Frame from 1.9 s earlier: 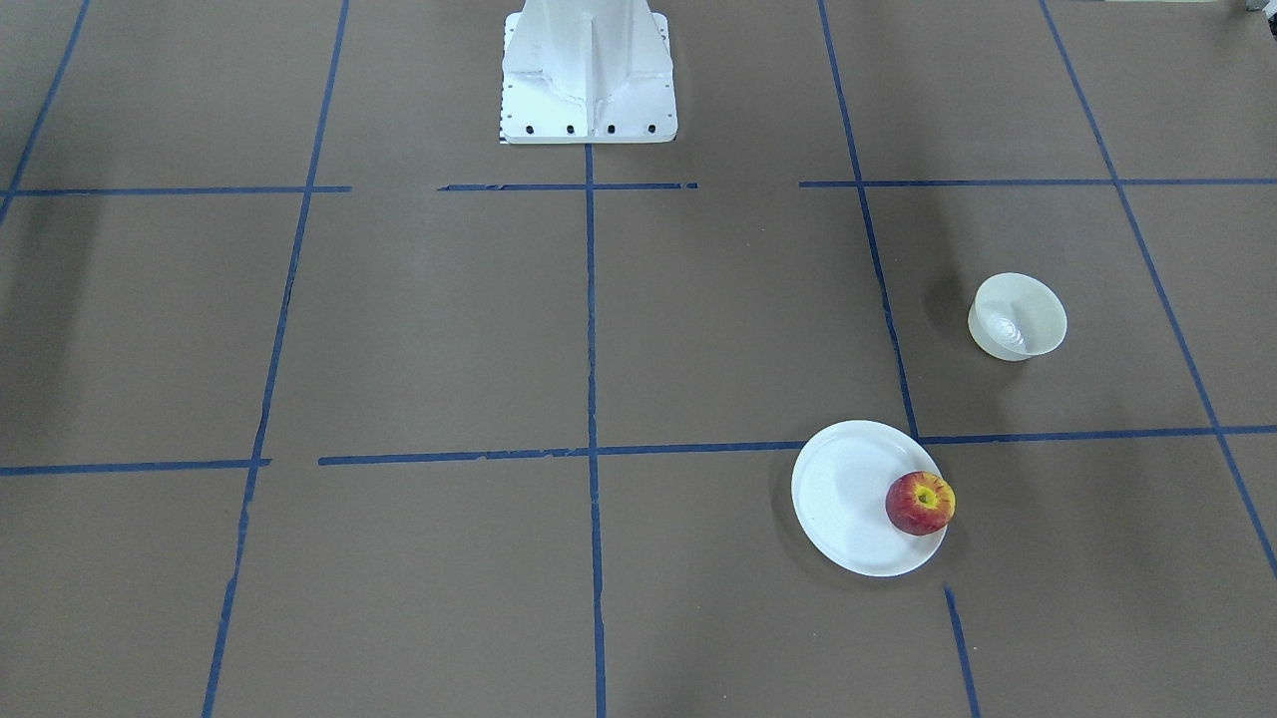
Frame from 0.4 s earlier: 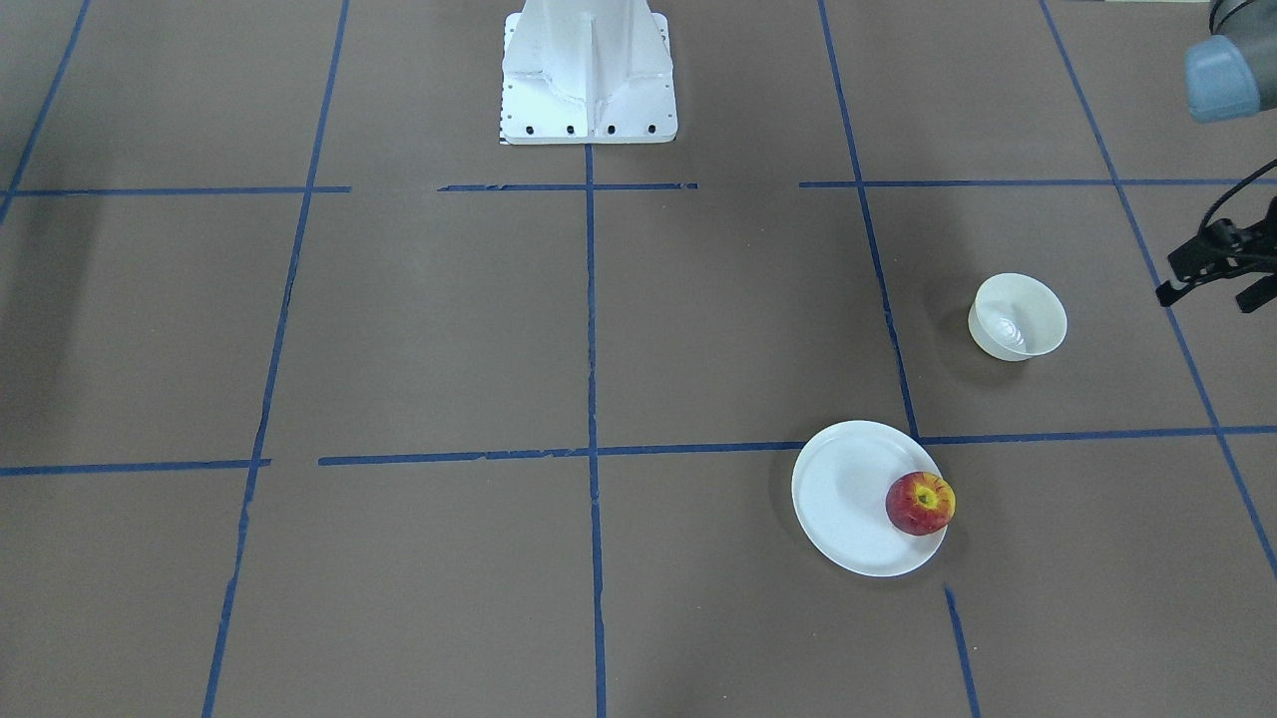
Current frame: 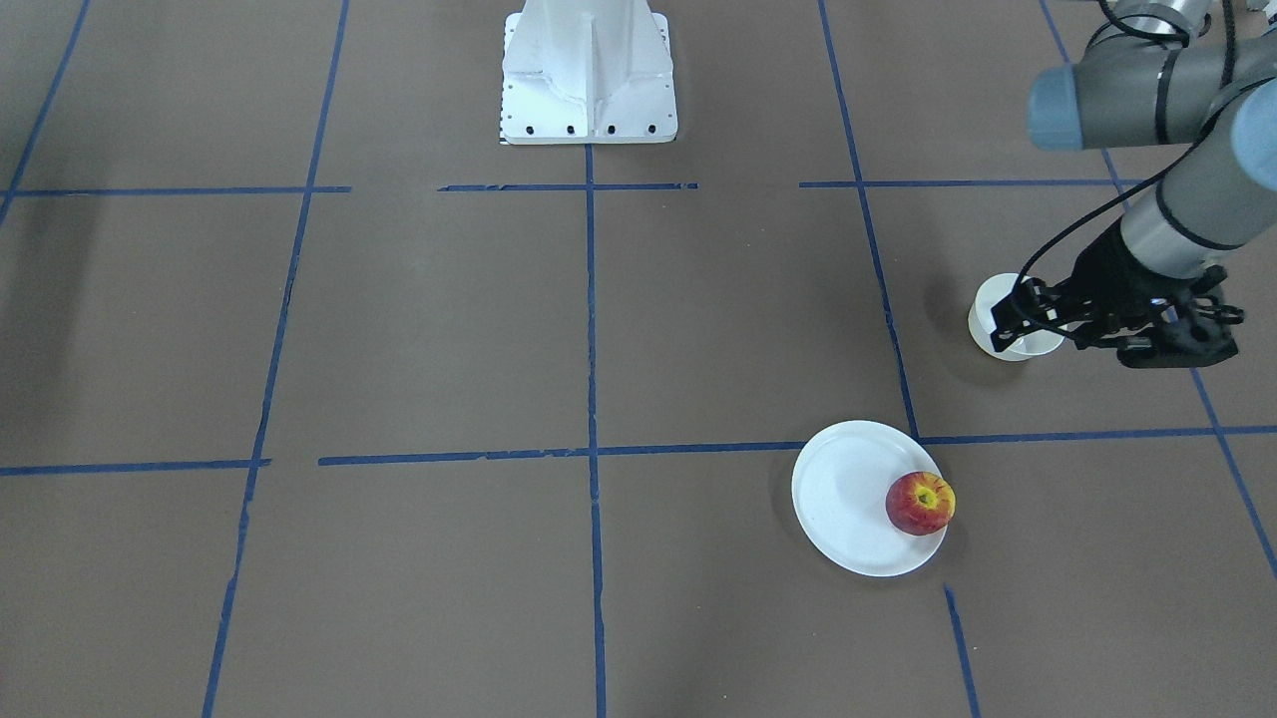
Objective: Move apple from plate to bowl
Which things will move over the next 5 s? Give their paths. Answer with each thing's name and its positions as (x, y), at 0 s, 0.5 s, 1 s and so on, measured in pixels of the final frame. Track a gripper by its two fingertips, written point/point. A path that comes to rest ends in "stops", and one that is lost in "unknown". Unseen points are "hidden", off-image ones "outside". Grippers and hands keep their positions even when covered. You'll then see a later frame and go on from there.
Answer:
red-yellow apple: (920, 503) (920, 503) (920, 503) (920, 503) (920, 503) (920, 503) (920, 503) (924, 506) (946, 503) (992, 424) (1031, 354)
robot's left gripper: (1072, 344)/(997, 345) (989, 401)/(913, 409) (974, 479)/(901, 489) (960, 494)/(889, 501) (946, 492)/(877, 498) (946, 495)/(878, 500) (948, 499)/(880, 505) (942, 503)/(884, 507) (965, 511)/(909, 515) (1010, 424)/(953, 427) (1082, 316)/(1030, 318)

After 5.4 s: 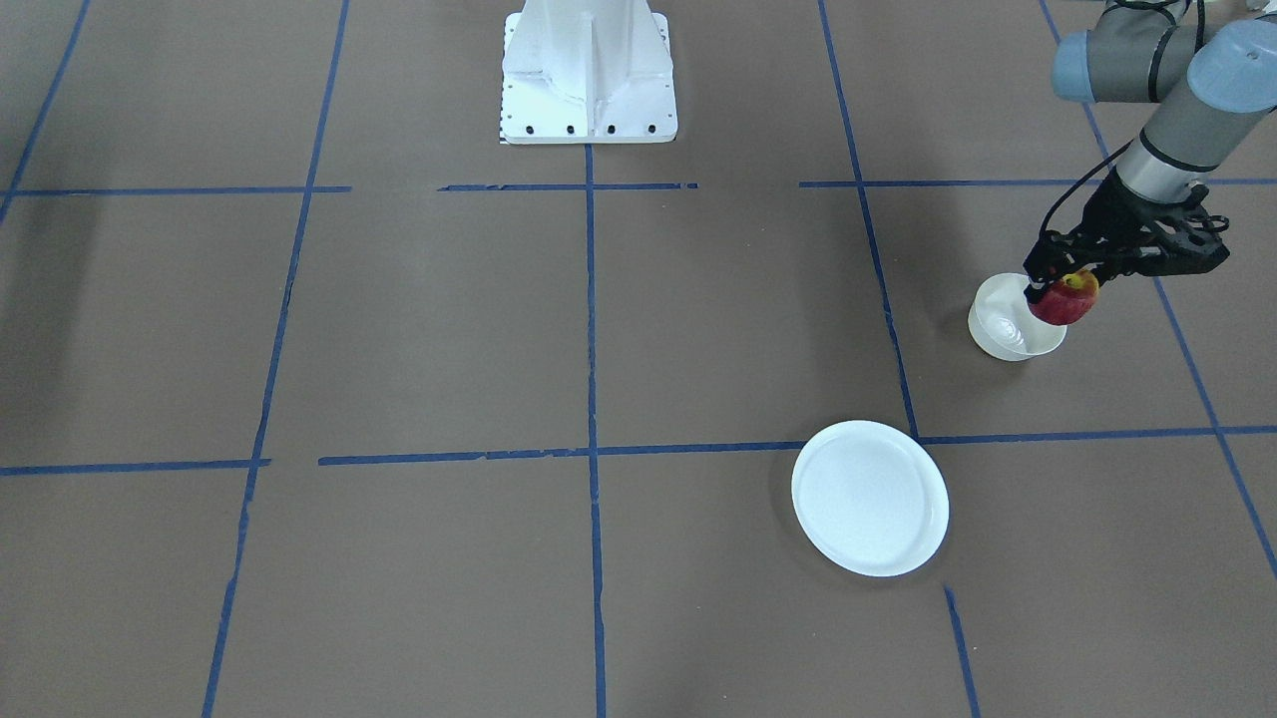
red-yellow apple: (1063, 295) (1041, 305) (1018, 314) (1002, 321) stops
robot's left gripper: (1076, 297)/(1028, 300) (1048, 300)/(1001, 303) (1049, 306)/(990, 309) (1049, 303)/(986, 299) (1151, 299)/(1076, 283) outside/(1236, 248) outside outside outside stops

